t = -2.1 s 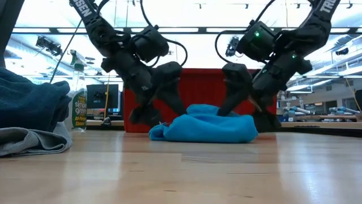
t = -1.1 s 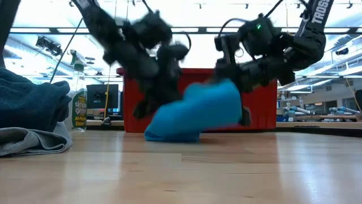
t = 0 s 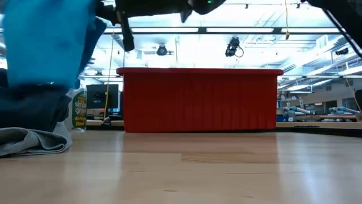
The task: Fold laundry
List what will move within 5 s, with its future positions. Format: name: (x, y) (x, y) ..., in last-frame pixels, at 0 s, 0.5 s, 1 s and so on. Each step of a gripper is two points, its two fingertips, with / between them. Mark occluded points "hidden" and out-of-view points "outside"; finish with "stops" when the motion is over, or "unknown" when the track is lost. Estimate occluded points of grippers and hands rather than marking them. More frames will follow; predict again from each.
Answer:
turquoise shirt: (50, 39) (65, 37) (26, 50) (28, 60) (31, 78) (29, 74) (29, 81) stops
robot's left gripper: outside outside outside outside outside (12, 35)/outside outside outside (6, 47)/outside (59, 10)/outside (115, 16)/(117, 7)
robot's right gripper: (78, 5)/(78, 8) outside outside (24, 39)/(26, 43) (51, 86)/(57, 91) (25, 47)/(42, 67) (92, 16)/(110, 40) (129, 4)/(143, 22) outside/(135, 16) (125, 1)/(134, 17) outside/(139, 8)

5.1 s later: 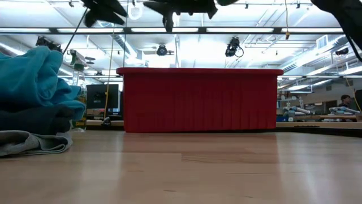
white T-shirt: hidden hidden hidden hidden hidden hidden (197, 20) (240, 39) (240, 88) (235, 88) (241, 97)
robot's left gripper: (124, 24)/(127, 16) (155, 57)/(160, 51) (158, 69)/(162, 63) (156, 68)/(160, 63) (157, 66)/(161, 60) (172, 12)/(173, 3) outside outside outside outside (172, 12)/(177, 1)
robot's right gripper: outside/(143, 2) (170, 52)/(172, 54) (177, 92)/(183, 98) (169, 109)/(178, 120) (171, 101)/(172, 102) (180, 31)/(180, 33) outside outside (226, 19)/(227, 20) (220, 12)/(225, 29) (224, 35)/(234, 51)

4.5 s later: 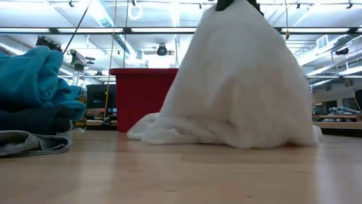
red plastic bin: (196, 100) (196, 100) (194, 99) (190, 97) (188, 95) stops
white T-shirt: (235, 88) (241, 97) (244, 103) (244, 103) (245, 104) (247, 105) (249, 106) (249, 106) (240, 110) (235, 113) (233, 116)
robot's left gripper: outside (172, 12)/(177, 1) (173, 80)/(179, 75) (175, 77)/(181, 74) (176, 89)/(180, 82) (157, 118)/(163, 112) (155, 134)/(160, 128) (161, 132)/(163, 130) (158, 130)/(159, 130) (153, 111)/(153, 110) (157, 109)/(157, 109)
robot's right gripper: (220, 12)/(225, 29) (224, 35)/(234, 51) (232, 78)/(240, 82) (231, 79)/(238, 83) (242, 76)/(243, 87) (276, 129)/(279, 133) outside (263, 88)/(268, 96) (262, 141)/(265, 145) (277, 101)/(279, 106) (234, 115)/(242, 129)

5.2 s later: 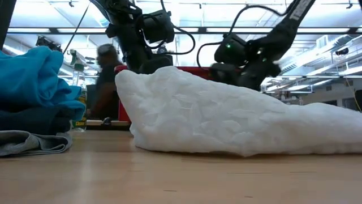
white T-shirt: (232, 117) (232, 118) (223, 81) (223, 65) (222, 74) (218, 91) (213, 109) (212, 112) (212, 108) (207, 73) (203, 61)
robot's left gripper: (157, 108)/(157, 108) (157, 94)/(157, 94) (158, 42)/(158, 42) outside outside (109, 37)/(109, 37) (117, 36)/(117, 36) (124, 41)/(124, 41) (117, 43)/(117, 43) outside outside
robot's right gripper: (209, 120)/(217, 134) (196, 129)/(197, 129) (241, 43)/(241, 43) outside outside outside (260, 65)/(265, 76) (234, 121)/(239, 124) (253, 78)/(253, 78) outside outside

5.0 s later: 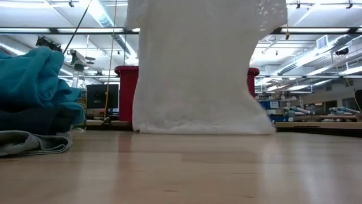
white T-shirt: (203, 61) (191, 61) (209, 73) (217, 105) (221, 125) (221, 125) (229, 128) (269, 131) stops
robot's left gripper: outside outside outside (139, 68)/(139, 68) (140, 80)/(144, 78) (167, 70)/(170, 62) (149, 132)/(152, 129) (188, 127)/(190, 126) (162, 108)/(169, 101) (169, 135)/(191, 115) (165, 147)/(192, 128)
robot's right gripper: outside outside outside (303, 85)/(303, 85) (270, 89)/(277, 92) (247, 94)/(250, 101) (307, 138)/(311, 139) outside (294, 89)/(300, 97) (270, 115)/(280, 121) (259, 130)/(269, 141)

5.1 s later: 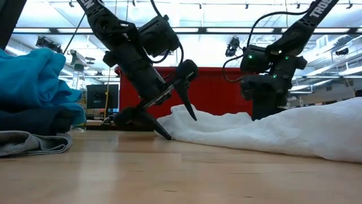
white T-shirt: (270, 130) (270, 129) (258, 112) (219, 60) (240, 84) (257, 104) (257, 113) (256, 120) stops
robot's left gripper: (165, 148)/(191, 130) (187, 141)/(193, 136) (196, 90)/(197, 90) outside (174, 42)/(174, 42) (181, 57)/(181, 56) (185, 115)/(187, 113) (190, 91)/(194, 83) (196, 74)/(199, 65) (204, 90)/(208, 81) (202, 62)/(205, 52)
robot's right gripper: (254, 128)/(264, 139) (242, 138)/(245, 144) (238, 99)/(239, 100) (238, 8)/(239, 9) (270, 51)/(270, 52) (280, 73)/(281, 75) (264, 113)/(266, 115) (247, 101)/(261, 111) (269, 106)/(283, 112) (257, 78)/(268, 83) (255, 81)/(265, 87)

